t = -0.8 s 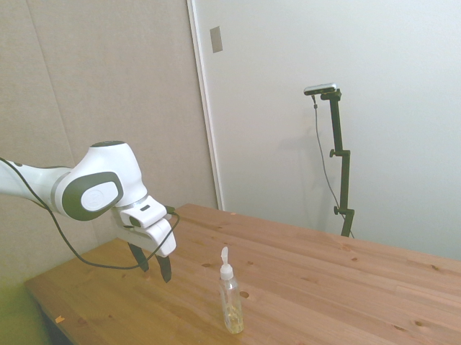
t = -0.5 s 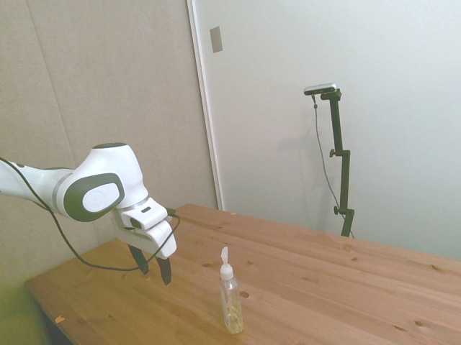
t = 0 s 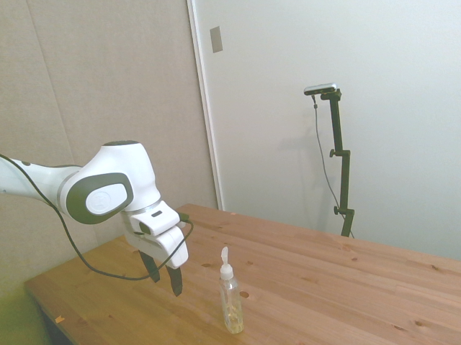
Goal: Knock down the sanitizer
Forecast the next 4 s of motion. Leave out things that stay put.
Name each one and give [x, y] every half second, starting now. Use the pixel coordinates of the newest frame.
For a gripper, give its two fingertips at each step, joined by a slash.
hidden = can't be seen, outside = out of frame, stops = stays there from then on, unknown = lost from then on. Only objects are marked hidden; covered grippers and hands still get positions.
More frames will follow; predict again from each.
clear sanitizer pump bottle: [230, 298] [230, 298] [230, 298] [232, 297] [239, 296] [242, 293] [244, 290] stops
gripper: [177, 288]/[158, 276] [184, 305]/[167, 292] [192, 312]/[185, 306] [211, 307]/[210, 306] [235, 291]/[235, 291] [256, 279]/[256, 279] [259, 272]/[259, 272] [256, 274]/[252, 271] [237, 275]/[226, 267]

